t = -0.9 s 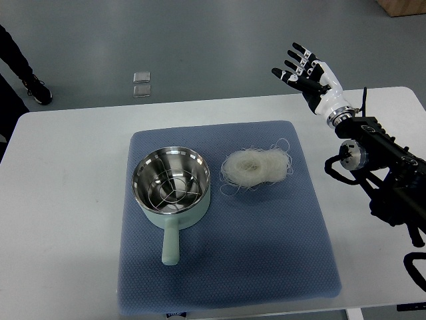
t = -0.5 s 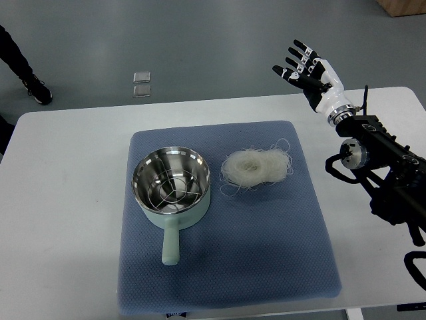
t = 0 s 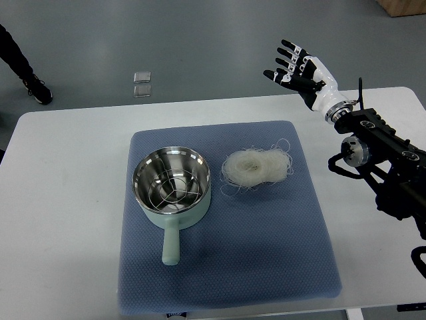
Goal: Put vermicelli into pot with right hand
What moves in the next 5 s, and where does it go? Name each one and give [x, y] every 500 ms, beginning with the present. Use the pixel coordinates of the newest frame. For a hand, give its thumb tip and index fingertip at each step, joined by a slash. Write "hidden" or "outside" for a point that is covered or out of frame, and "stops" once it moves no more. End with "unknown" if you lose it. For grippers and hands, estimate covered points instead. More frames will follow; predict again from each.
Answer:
white vermicelli bundle: [256, 167] [256, 167] [256, 167] [256, 167] [256, 167] [257, 165] [247, 149] [191, 127] [160, 149] [159, 178] [163, 184]
right robot hand: [264, 73]/[282, 41] [248, 86]/[254, 43] [236, 139]/[217, 95] [256, 177]/[220, 147] [258, 182]/[226, 153] [264, 181]/[237, 152] [250, 161]/[230, 135] [197, 141]/[172, 109] [168, 163]/[139, 131] [178, 178]/[135, 152] [186, 126]/[156, 85]

